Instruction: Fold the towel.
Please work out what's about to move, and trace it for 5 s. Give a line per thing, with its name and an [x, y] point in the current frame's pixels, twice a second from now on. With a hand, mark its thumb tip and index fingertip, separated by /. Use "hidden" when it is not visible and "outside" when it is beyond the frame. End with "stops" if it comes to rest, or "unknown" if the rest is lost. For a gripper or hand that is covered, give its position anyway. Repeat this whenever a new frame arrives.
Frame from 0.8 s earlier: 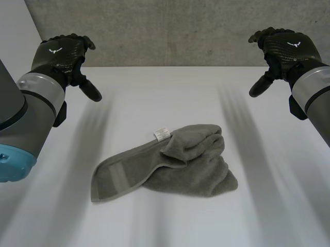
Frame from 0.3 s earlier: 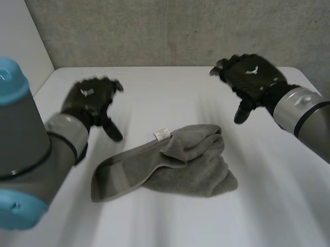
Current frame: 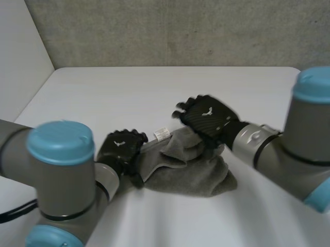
gray towel: [171, 165] [172, 165] [174, 163] [174, 89] [168, 113] [167, 125] [167, 135] [169, 137] [176, 136] [182, 126] [166, 111]
left robot hand: [140, 186]/[146, 141] [150, 185]/[151, 153] [146, 165]/[150, 147] [118, 61]/[120, 44] [106, 127]/[110, 111] [101, 140]/[104, 127] [96, 152]/[98, 140] [97, 156]/[100, 144] [104, 159]/[108, 147] [96, 140]/[99, 125] [55, 94]/[59, 80]
right robot hand: [206, 156]/[174, 116] [192, 152]/[179, 131] [204, 143]/[194, 131] [219, 32]/[210, 15] [236, 122]/[226, 111] [242, 138]/[231, 127] [248, 150]/[236, 140] [258, 142]/[249, 134] [279, 133]/[271, 125] [294, 115]/[288, 107] [302, 82]/[297, 72]

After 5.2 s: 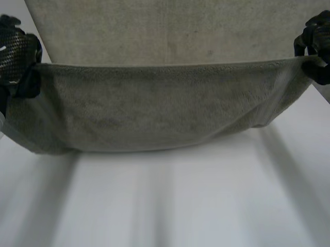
gray towel: [155, 105] [160, 112] [164, 112] [175, 111] [181, 142] [186, 154] [184, 155] [183, 156] [183, 156] [184, 155] [225, 158]
left robot hand: [34, 73]/[39, 60] [67, 73]/[70, 60] [63, 89]/[66, 79] [45, 99]/[50, 88] [77, 109]/[80, 101] [101, 118]/[104, 111] [98, 117]/[105, 95] [95, 116]/[106, 79] [80, 123]/[89, 79] [78, 130]/[85, 83] [78, 132]/[84, 86]
right robot hand: [305, 66]/[299, 55] [268, 69]/[263, 60] [276, 83]/[271, 74] [308, 68]/[303, 58] [287, 109]/[282, 100] [282, 138]/[274, 129] [285, 138]/[276, 114] [289, 139]/[277, 100] [285, 184]/[263, 142] [282, 183]/[270, 167] outside

